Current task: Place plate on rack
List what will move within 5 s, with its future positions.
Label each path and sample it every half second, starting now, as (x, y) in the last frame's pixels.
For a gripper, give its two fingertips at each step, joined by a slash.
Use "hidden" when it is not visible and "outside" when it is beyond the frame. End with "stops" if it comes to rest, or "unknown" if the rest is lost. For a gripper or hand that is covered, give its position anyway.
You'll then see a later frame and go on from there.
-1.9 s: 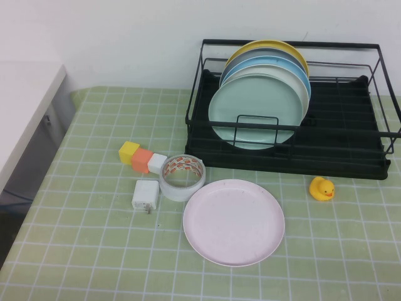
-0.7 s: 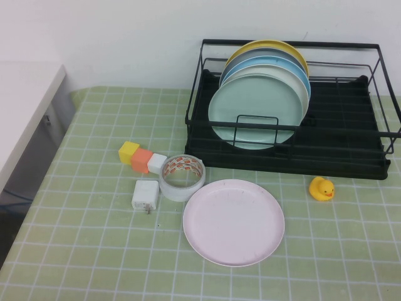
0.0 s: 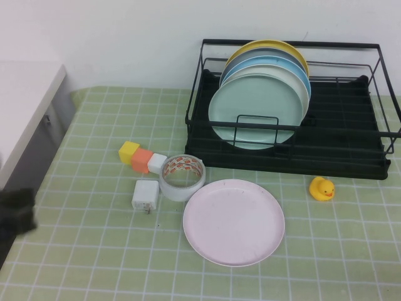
pink plate: (234, 222) (234, 222) (234, 222) (234, 222) (246, 210) (259, 199) (270, 183) (278, 162) (269, 161) (256, 160) (261, 142)
robot's left gripper: (30, 194)/(30, 194) (133, 210)/(133, 211) (178, 205)/(201, 209) (177, 219)/(201, 221) (189, 224)/(201, 225) (215, 224)/(215, 224) (224, 175)/(224, 175) (211, 171)/(211, 171) (205, 169)/(205, 169) (195, 165)/(195, 165) (149, 163)/(170, 157)
robot's right gripper: outside outside outside outside outside outside outside outside (318, 116)/(326, 118) (267, 160)/(269, 157) (273, 135)/(275, 129)

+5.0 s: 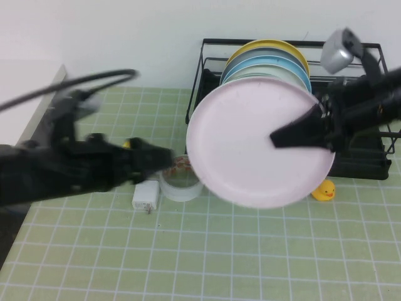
pink plate: (261, 142) (294, 58) (271, 58) (263, 80) (262, 99) (263, 120) stops
robot's left gripper: (149, 163)/(170, 157) (91, 172)/(91, 172) (99, 274)/(100, 274) (97, 276)/(97, 276) (96, 275)/(96, 275) (99, 278)/(99, 278) (69, 291)/(69, 291) (36, 292)/(36, 292) outside stops
robot's right gripper: (273, 135)/(275, 129) (306, 45)/(307, 38) (282, 52)/(283, 46) (274, 75)/(276, 68) (273, 81)/(274, 74) (275, 86)/(279, 72) outside outside outside outside outside

